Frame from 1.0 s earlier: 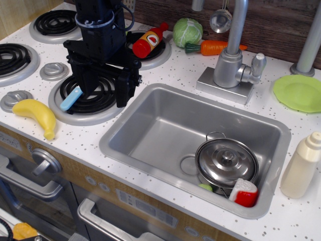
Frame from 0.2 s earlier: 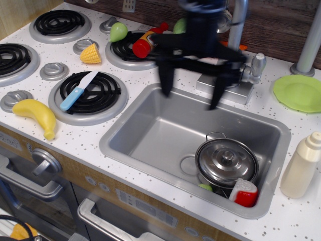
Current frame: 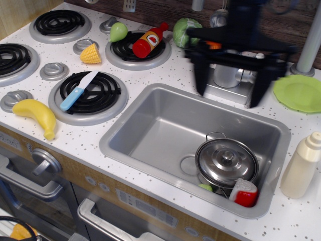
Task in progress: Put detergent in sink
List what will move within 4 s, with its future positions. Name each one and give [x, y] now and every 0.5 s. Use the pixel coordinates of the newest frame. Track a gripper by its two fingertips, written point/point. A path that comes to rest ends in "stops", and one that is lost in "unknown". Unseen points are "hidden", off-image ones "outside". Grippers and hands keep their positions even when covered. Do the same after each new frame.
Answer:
cream detergent bottle: [302, 166] [302, 166] [302, 166] [301, 165] [298, 163] [275, 140] [228, 101] [180, 92] [169, 111]
black robot gripper: [201, 95]/[253, 107] [271, 125]/[320, 138] [295, 142]/[320, 155] [285, 153]/[320, 161] [286, 152]/[318, 155] [264, 126]/[295, 130] [222, 83]/[249, 91] [172, 75]/[189, 84] [157, 95]/[173, 104]

